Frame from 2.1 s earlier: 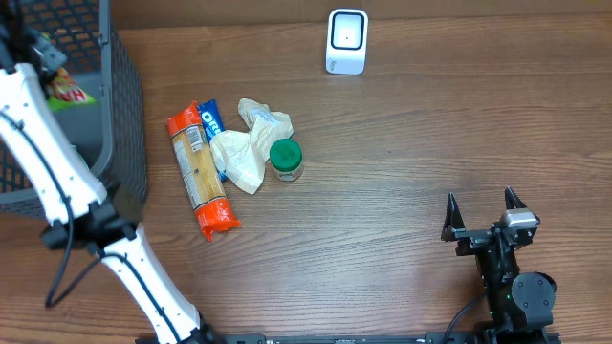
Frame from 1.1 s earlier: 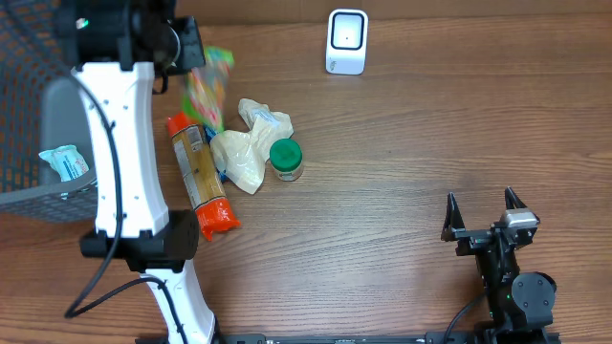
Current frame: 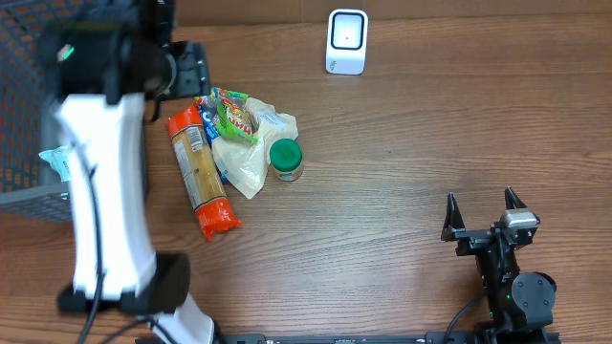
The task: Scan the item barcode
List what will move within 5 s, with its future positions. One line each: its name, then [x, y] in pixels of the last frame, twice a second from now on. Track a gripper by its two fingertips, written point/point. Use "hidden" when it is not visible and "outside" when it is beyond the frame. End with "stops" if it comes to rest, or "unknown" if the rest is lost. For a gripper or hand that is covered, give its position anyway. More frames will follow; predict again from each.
teal wipes packet: [66, 165] hidden hidden [66, 165] [66, 165] hidden [71, 165] [68, 154] [52, 110] [32, 51] [117, 54]
robot's left gripper: [148, 85]/[195, 77] outside/[59, 138] outside/[47, 103] [19, 160]/[63, 125] [56, 173]/[95, 145] [66, 182]/[104, 157] [80, 176]/[92, 168] [82, 167]/[92, 159] [42, 108]/[52, 99] [24, 55]/[40, 43] [133, 42]/[152, 36]

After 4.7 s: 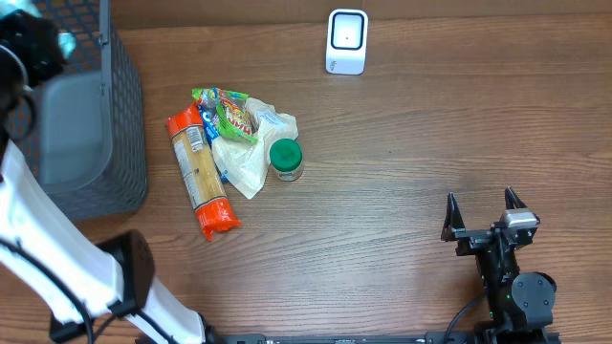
teal wipes packet: [37, 29] [156, 67] [214, 136] [219, 151] [223, 167] [227, 180] stops
robot's left gripper: [35, 41]/[55, 30] [169, 66]/[186, 62] [211, 130]/[224, 128] [219, 165]/[235, 163] [215, 167]/[241, 164] [200, 120]/[232, 115] [173, 129]/[211, 124] [158, 147]/[197, 141] [161, 139]/[199, 131] [163, 155]/[206, 142] [180, 159]/[237, 143]

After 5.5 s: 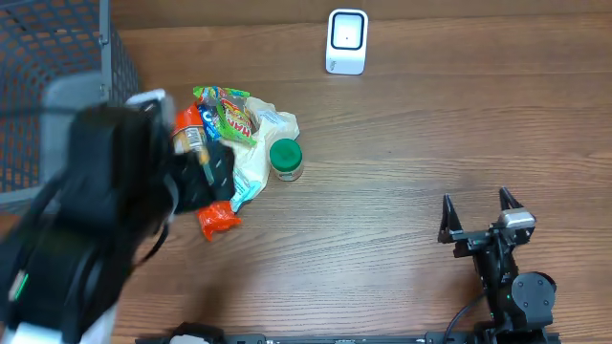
robot's left gripper: [161, 170]/[224, 154] [130, 194]/[198, 178] [140, 182]/[207, 166] [148, 174]/[213, 158] [157, 165]/[221, 149] [165, 146]/[227, 129] [142, 142]/[206, 123] stops
robot's right gripper: [446, 200]/[500, 192] [418, 217]/[462, 189] [391, 179]/[426, 157] [328, 173]/[363, 148] [317, 156]/[351, 134] [299, 168]/[333, 149] [287, 149]/[323, 133] [285, 151]/[321, 137] [276, 155]/[311, 142] [272, 165]/[307, 153] [269, 166]/[304, 154]

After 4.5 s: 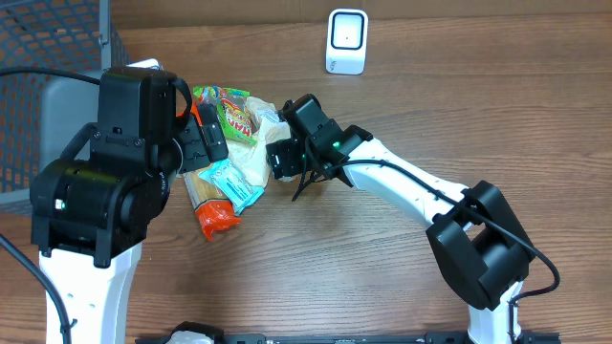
small jar with green lid: [286, 160] [286, 160] [286, 160] [286, 161] [290, 161] [298, 152] [299, 149] stops
robot's right gripper: [272, 165]/[307, 153] [269, 166]/[304, 154] [269, 166]/[303, 155] [271, 165]/[302, 156] [278, 175]/[307, 162] [300, 169]/[329, 157] [308, 145]/[333, 147] [311, 134]/[341, 143] [296, 152]/[334, 151] [295, 144]/[331, 140] [287, 145]/[322, 133]

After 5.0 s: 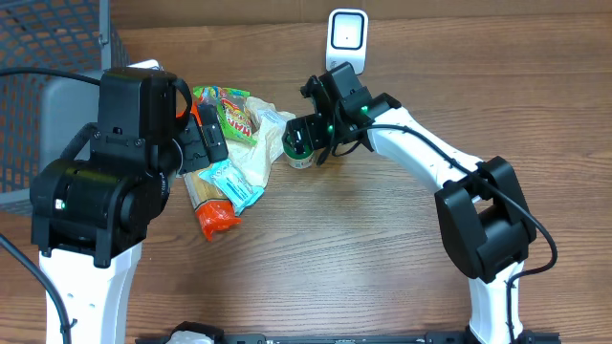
small jar with green lid: [299, 147] [298, 148] [296, 150] [303, 153] [320, 129] [345, 98] [355, 87] hidden hidden hidden hidden
robot's right gripper: [287, 145]/[322, 133] [279, 155]/[313, 139] [283, 151]/[307, 139] [286, 153]/[310, 148] [314, 117]/[332, 125] [340, 77]/[355, 93] [352, 70]/[373, 86] [347, 48]/[379, 52] [350, 24]/[382, 23] [349, 9]/[381, 0] [345, 23]/[372, 10]

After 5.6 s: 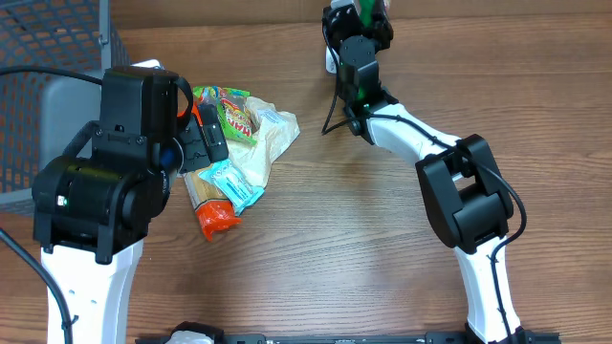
small jar with green lid: [370, 10] [367, 15] [364, 21] [365, 21] hidden [527, 132] [518, 157] [522, 160] [524, 161] stops
robot's right gripper: [352, 9]/outside [344, 22]/[370, 11] [345, 25]/[372, 14] [348, 24]/[377, 15] [434, 44]/[472, 48] [535, 114]/[565, 136] [527, 141]/[551, 164] [530, 141]/[556, 162] [530, 146]/[556, 165] [523, 141]/[562, 166] [465, 81]/[505, 98]

